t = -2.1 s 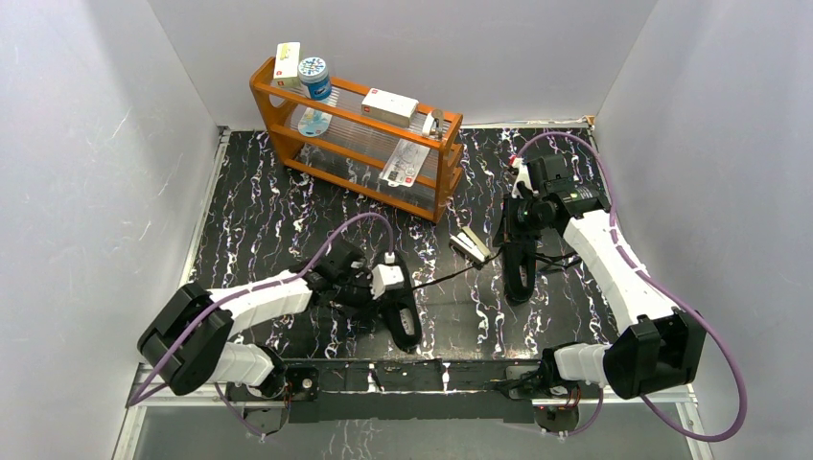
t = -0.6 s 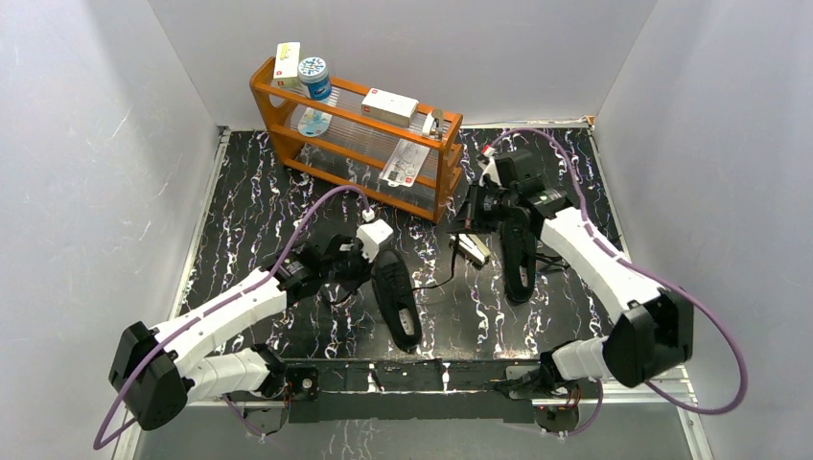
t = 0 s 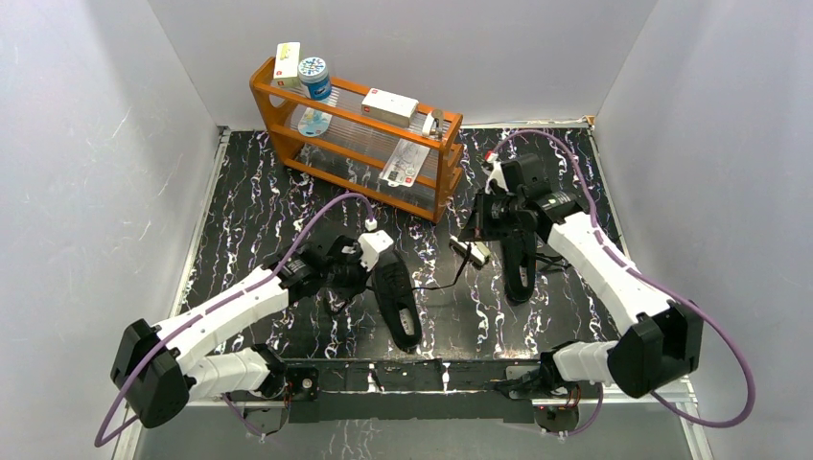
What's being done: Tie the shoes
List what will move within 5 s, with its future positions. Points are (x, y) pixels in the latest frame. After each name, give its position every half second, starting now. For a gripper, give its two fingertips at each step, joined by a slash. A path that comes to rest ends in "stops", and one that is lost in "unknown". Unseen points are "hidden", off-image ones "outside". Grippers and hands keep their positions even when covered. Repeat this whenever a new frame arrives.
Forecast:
orange wooden rack with supplies: (360, 140) (345, 141) (316, 142) (309, 145) stops
robot's left gripper: (364, 289)/(364, 289) (374, 291)/(374, 291) (381, 294)/(381, 294) (386, 289)/(386, 289) (386, 289)/(386, 289) (387, 297)/(387, 297) (385, 300)/(385, 300) (384, 309)/(384, 309) (388, 308)/(388, 308) stops
robot's right gripper: (459, 237)/(459, 237) (416, 225)/(416, 225) (373, 249)/(373, 249) (392, 245)/(392, 245) (372, 272)/(372, 272) (355, 284)/(355, 284) (346, 286)/(346, 286) (342, 302)/(350, 304) (366, 270)/(387, 276) (405, 293)/(421, 300) (393, 294)/(404, 300)

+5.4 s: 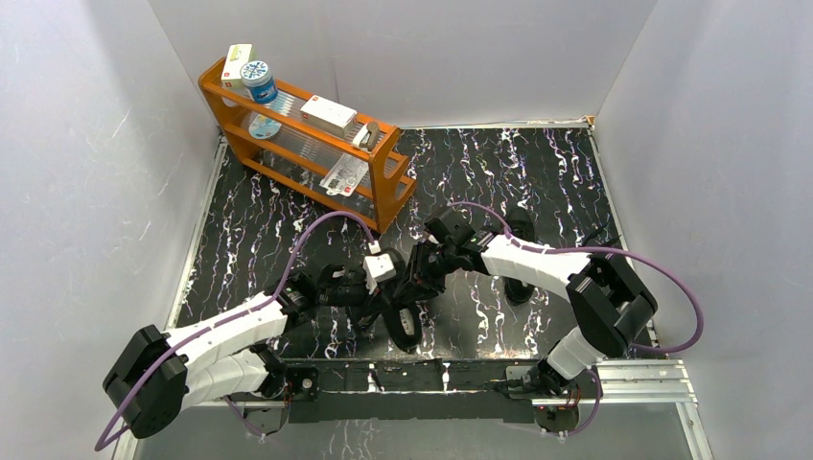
robot's left gripper: (391, 306)/(391, 306) (392, 303)/(394, 307) (384, 275)/(394, 280) (376, 285)/(386, 288) (382, 279)/(382, 279) (381, 294)/(381, 294) (396, 301)/(396, 301) (395, 295)/(404, 284) (380, 287)/(387, 285) (387, 285)/(396, 285) (392, 290)/(395, 290)
robot's right gripper: (395, 295)/(403, 300) (398, 297)/(398, 297) (401, 296)/(401, 296) (401, 295)/(401, 295) (400, 290)/(400, 290) (397, 282)/(397, 282) (396, 279)/(396, 279) stops

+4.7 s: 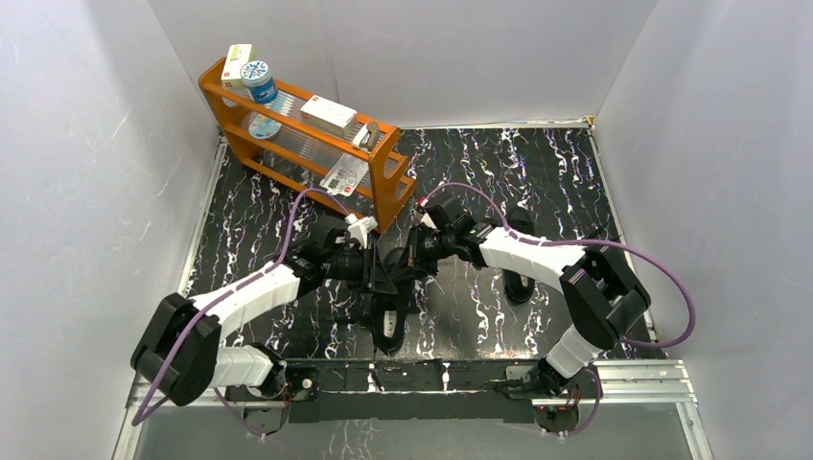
robot's right gripper: (390, 278)/(390, 278) (403, 262)/(426, 272) (390, 256)/(411, 263) (398, 264)/(426, 263) (355, 360)/(378, 347) (361, 343)/(378, 334) (358, 333)/(368, 328) (361, 336)/(369, 333) (379, 337)/(379, 337) (432, 299)/(432, 299) (447, 318)/(447, 318)

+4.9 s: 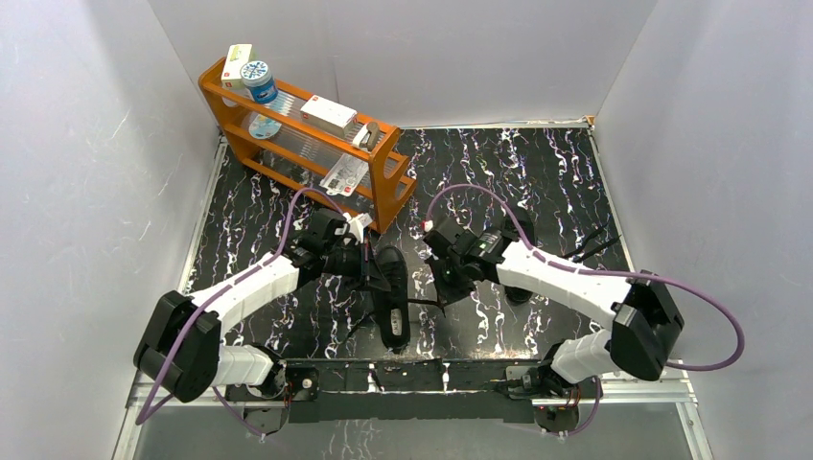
robot's left gripper: (389, 289)/(389, 289) (385, 295)/(385, 295) (382, 300)/(382, 300) (380, 301)/(380, 301) (380, 301)/(380, 301) (381, 300)/(381, 300) (380, 301)/(380, 301) (376, 315)/(376, 315) (374, 325)/(374, 325) (367, 292)/(378, 291) (383, 280)/(391, 279)
robot's right gripper: (440, 304)/(440, 304) (429, 315)/(439, 308) (414, 300)/(423, 287) (432, 304)/(445, 290) (405, 304)/(406, 289) (400, 309)/(400, 302) (402, 305)/(402, 305) (409, 309)/(409, 309) (400, 298)/(400, 298) stops

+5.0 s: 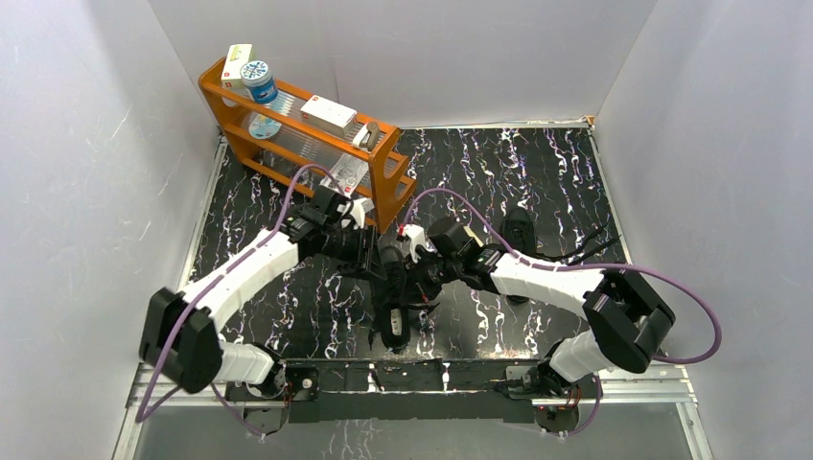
robot's left gripper: (375, 278)/(385, 277) (387, 288)/(393, 287) (390, 291)/(391, 291) (382, 290)/(391, 289) (375, 271)/(392, 270) (384, 288)/(399, 288) (385, 291)/(385, 291) (370, 313)/(370, 313) (369, 326)/(369, 326) (374, 324)/(374, 324) (386, 322)/(386, 322)

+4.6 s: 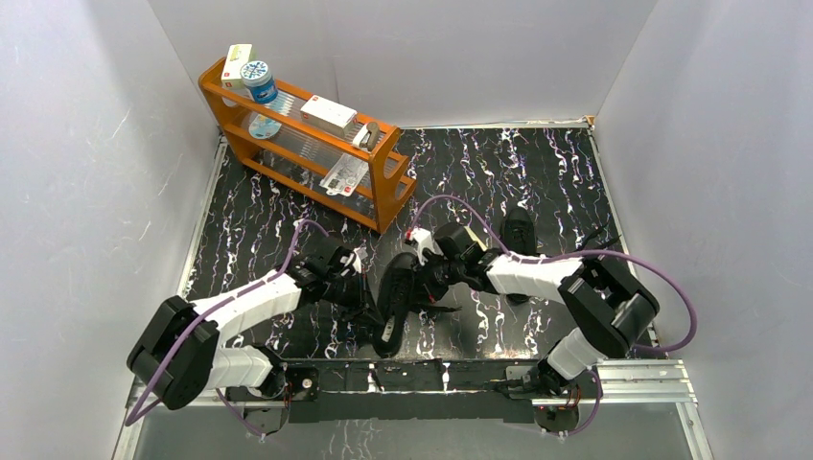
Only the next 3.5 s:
robot's left gripper: (383, 323)/(383, 323) (385, 322)/(385, 322) (379, 320)/(379, 320) (368, 318)/(368, 318) (355, 308)/(379, 304) (379, 291)/(383, 289) (380, 304)/(383, 303) (385, 308)/(387, 307)
robot's right gripper: (411, 298)/(411, 298) (408, 279)/(408, 279) (396, 310)/(396, 310) (395, 321)/(395, 321) stops

